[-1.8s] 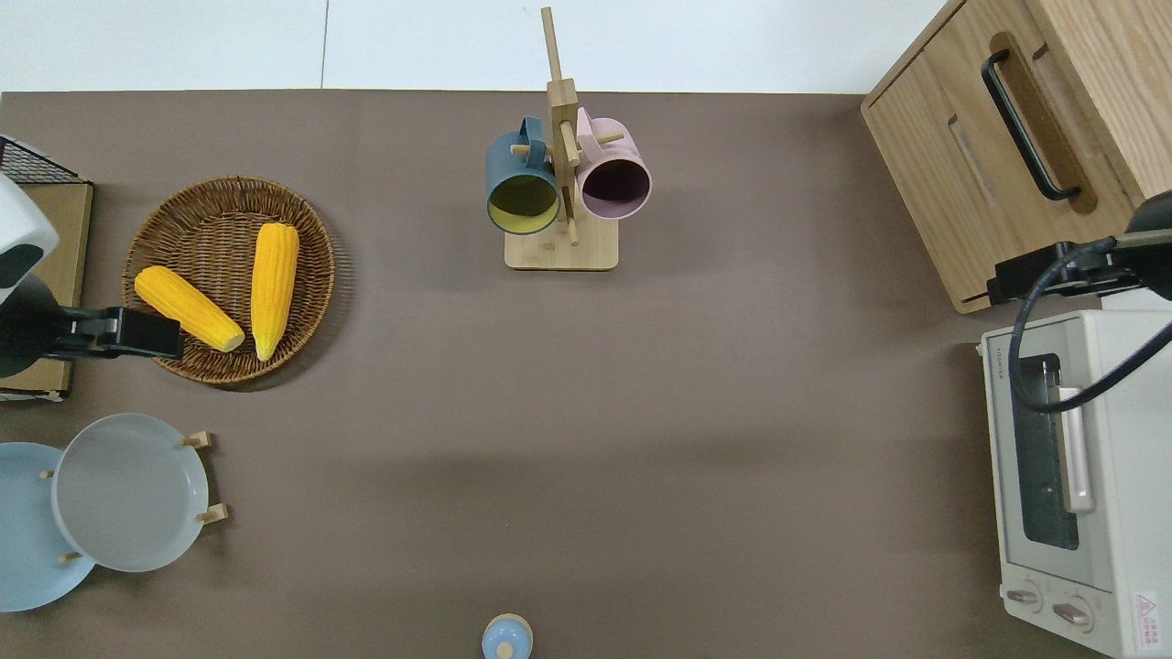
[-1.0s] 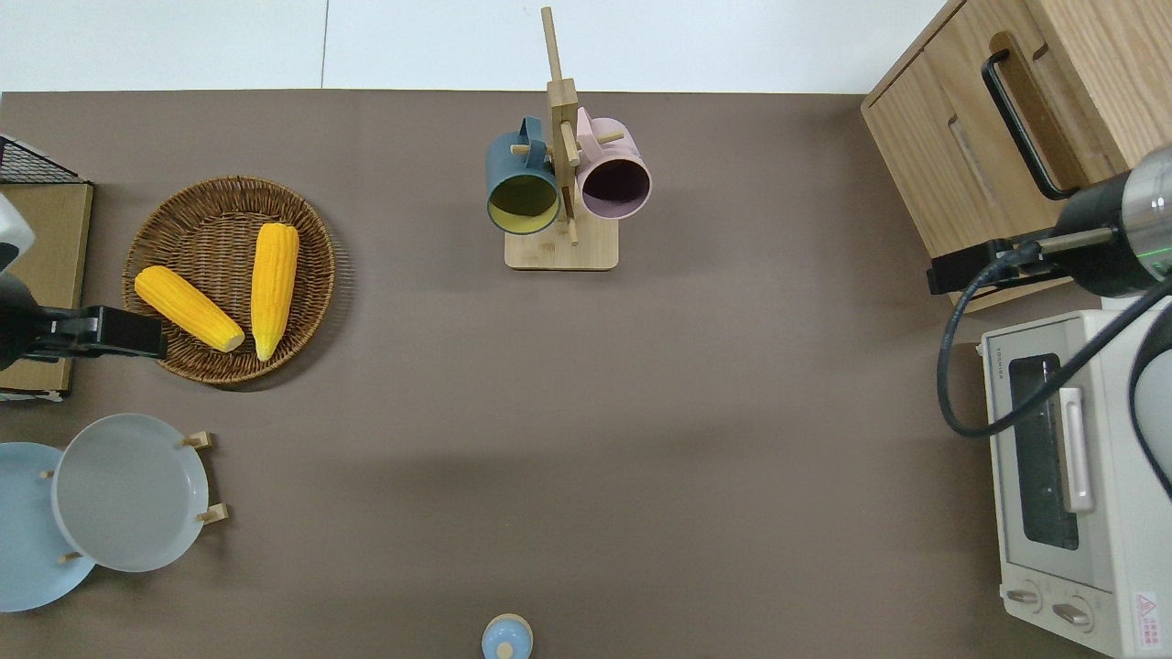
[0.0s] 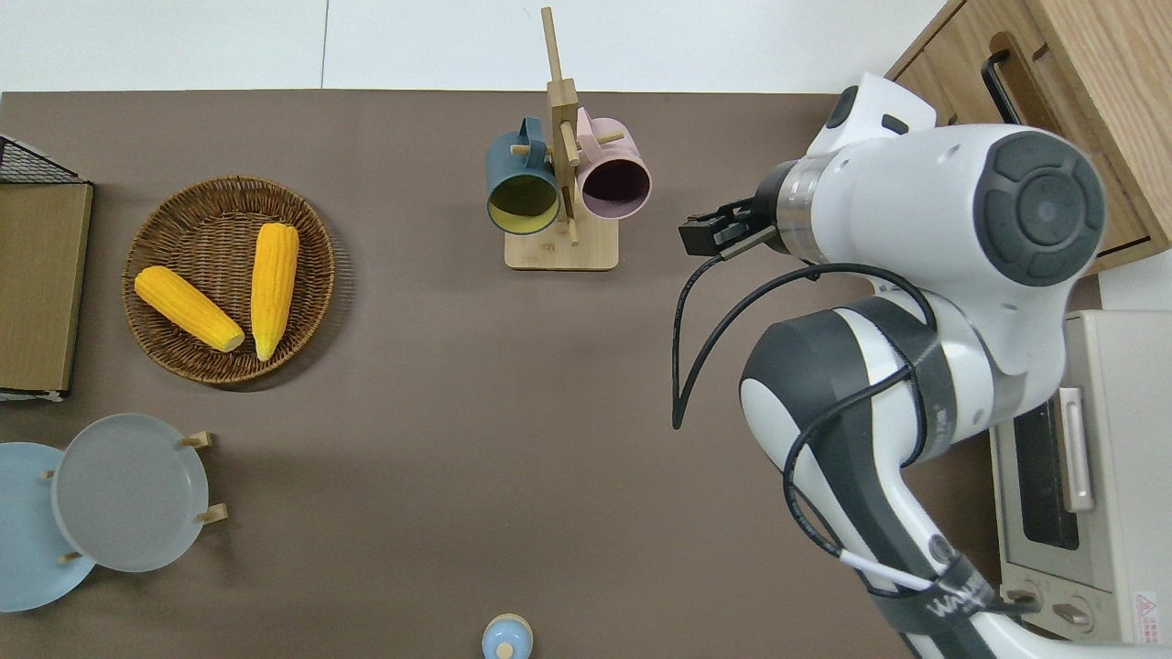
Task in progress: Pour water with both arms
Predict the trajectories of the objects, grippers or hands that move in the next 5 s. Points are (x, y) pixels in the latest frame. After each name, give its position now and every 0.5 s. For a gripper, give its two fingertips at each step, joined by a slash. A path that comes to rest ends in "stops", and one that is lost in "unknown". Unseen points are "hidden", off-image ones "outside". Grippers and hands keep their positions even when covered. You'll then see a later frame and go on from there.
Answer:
right gripper: (683, 245)/(683, 227) (668, 243)/(663, 221) (641, 232)/(632, 211) (634, 225)/(620, 202) (631, 219)/(615, 195) (630, 216)/(613, 194) (629, 213)/(614, 195) (628, 211)/(617, 198) stops

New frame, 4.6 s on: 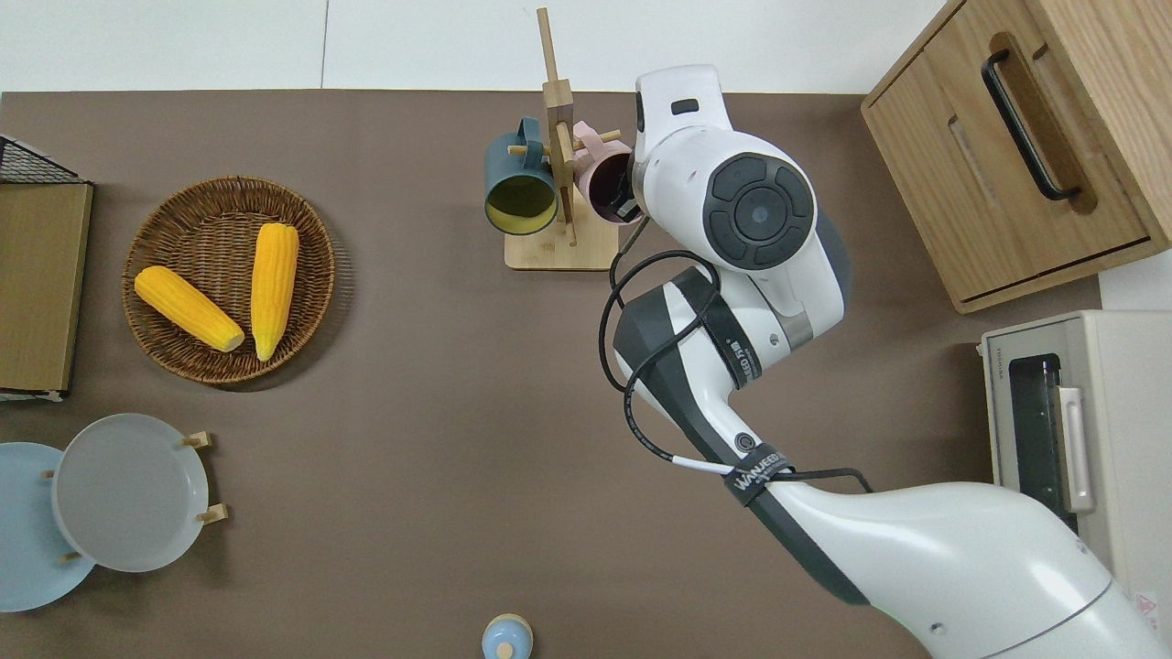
pink mug: (612, 178) (612, 178) (612, 181) (613, 181) (615, 181) (629, 174) (644, 169) (687, 167) (760, 178) (774, 218) (689, 291)
right gripper: (634, 210)/(624, 200) (634, 211)/(624, 200) (634, 212)/(624, 201) (635, 212)/(626, 201) (637, 212)/(628, 201) (653, 205)/(642, 194) (670, 199)/(659, 188) (719, 195)/(707, 184) (798, 196)/(785, 187) (819, 227)/(805, 219) (739, 299)/(720, 293)

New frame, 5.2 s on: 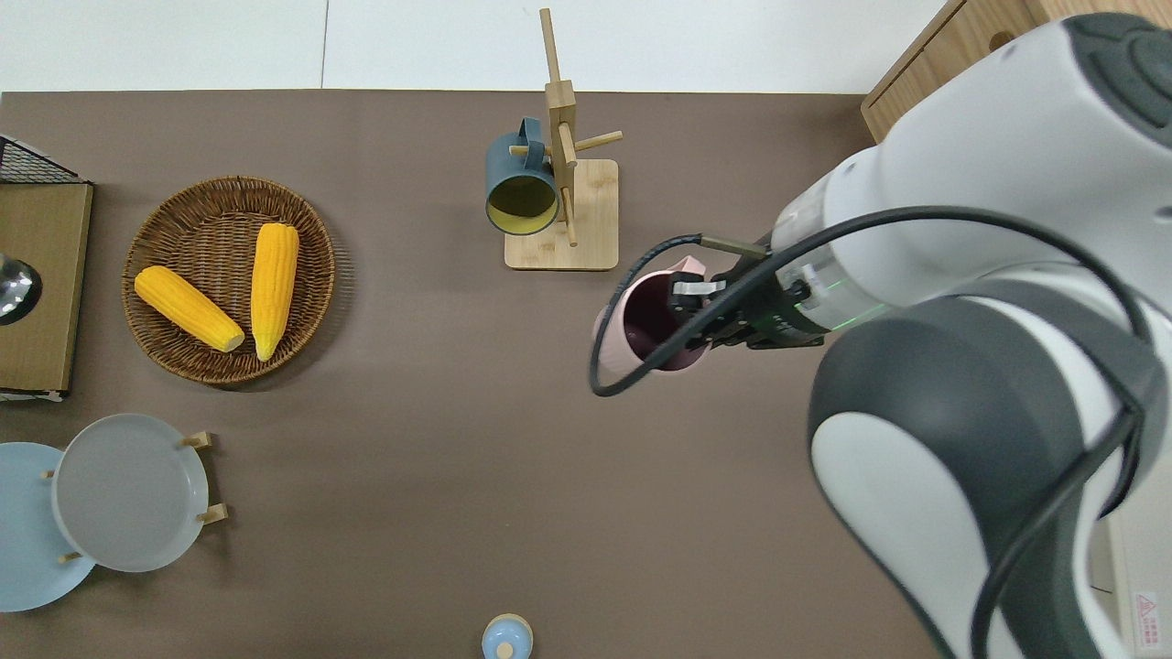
pink mug: (656, 320) (547, 360) (443, 397) (390, 421) (391, 422) (386, 419) (378, 416) stops
white bottle with clear base: (7, 287) (38, 315) (82, 360) (158, 393) (170, 406) (174, 410) (174, 410) (192, 414) (235, 430) (272, 470) (301, 491)
left gripper: outside (48, 346)/(71, 298) (101, 399)/(130, 352) (182, 435)/(208, 391) (195, 447)/(220, 403) (198, 450)/(223, 406) (198, 450)/(223, 406) (214, 455)/(241, 411) (251, 473)/(283, 430) (287, 513)/(321, 473) (317, 531)/(347, 496)
right gripper: (707, 328)/(687, 322) (592, 369)/(570, 363) (479, 405)/(460, 399) (422, 429)/(405, 423) (422, 430)/(405, 424) (416, 428)/(399, 423) (412, 430)/(390, 421) (468, 408)/(448, 391) (611, 350)/(603, 328) (769, 301)/(764, 279) (873, 284)/(869, 262)

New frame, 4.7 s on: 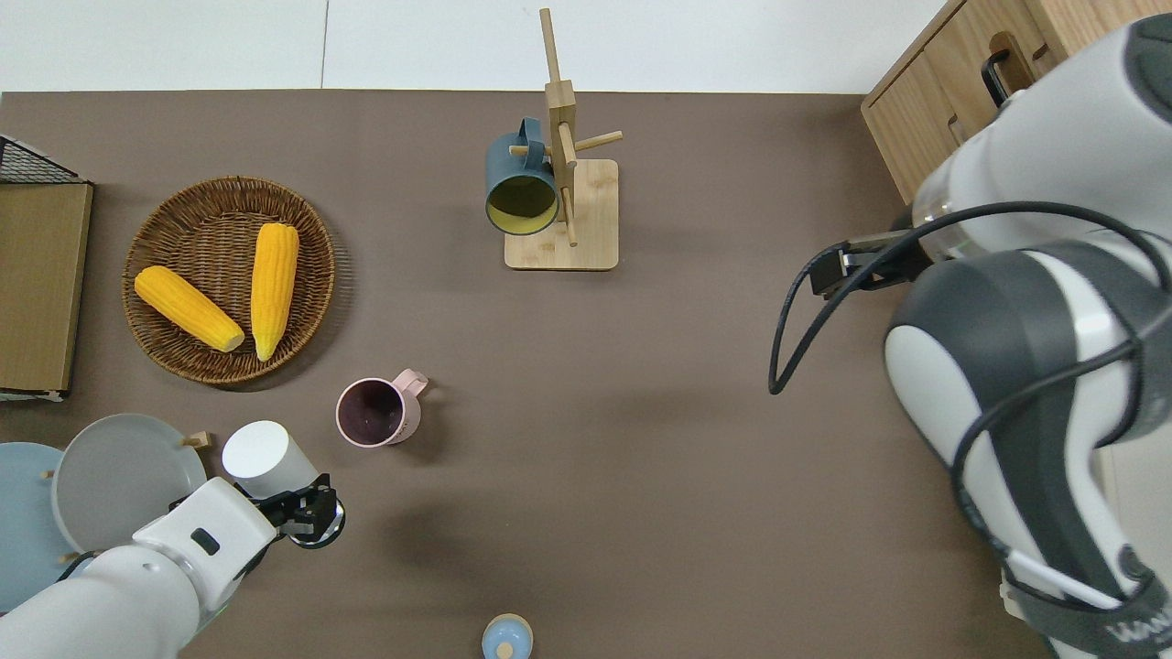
white bottle with clear base: (282, 483) (311, 495) (334, 502) (348, 502) (358, 503) (342, 496) (331, 489) stops
left gripper: (299, 525)/(331, 487) (326, 533)/(355, 501) (350, 536)/(375, 509) (368, 529)/(388, 508) (384, 517)/(398, 506) (374, 499)/(385, 492) (363, 485)/(374, 481) (365, 478)/(376, 474) (371, 473)/(383, 468) stops
right gripper: (817, 287)/(813, 265) (901, 283)/(898, 261) (952, 278)/(948, 256) stops

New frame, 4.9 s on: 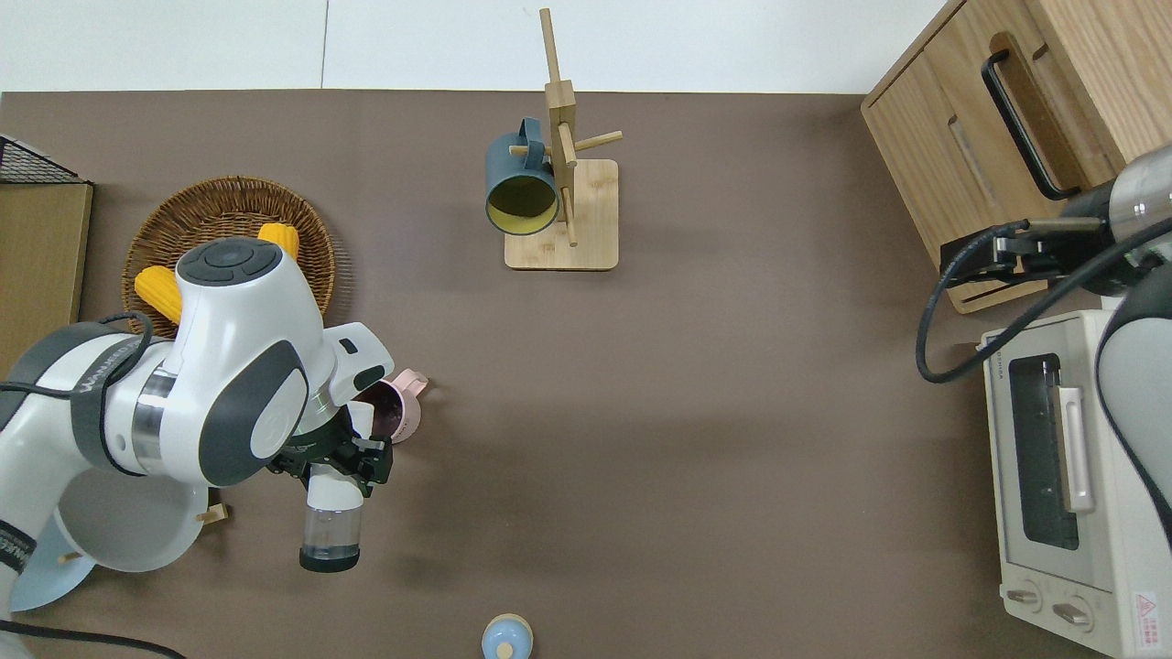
white bottle with clear base: (337, 485) (339, 487) (335, 492) (331, 497) (329, 499) (340, 504) (352, 509) (354, 508) (337, 508) (315, 492) (177, 374)
left gripper: (375, 470)/(390, 465) (379, 472)/(395, 467) (376, 475)/(391, 470) (373, 478)/(387, 473) (371, 481)/(385, 475) (378, 491)/(393, 487) (386, 505)/(401, 499) (385, 513)/(400, 503) (365, 528)/(383, 510) (342, 521)/(364, 496) (208, 413)/(235, 376)

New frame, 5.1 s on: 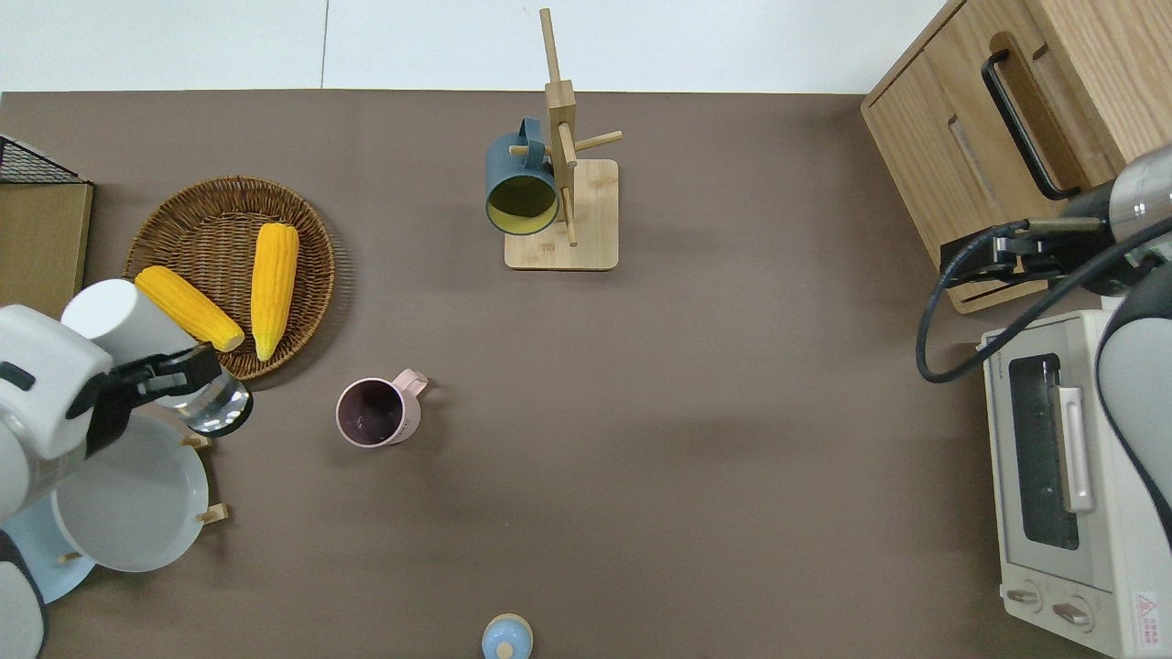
white bottle with clear base: (158, 357) (48, 286) (4, 267) hidden hidden hidden hidden hidden hidden hidden hidden
left gripper: (189, 397)/(216, 359) (73, 315)/(101, 271) outside outside outside outside outside outside outside outside outside

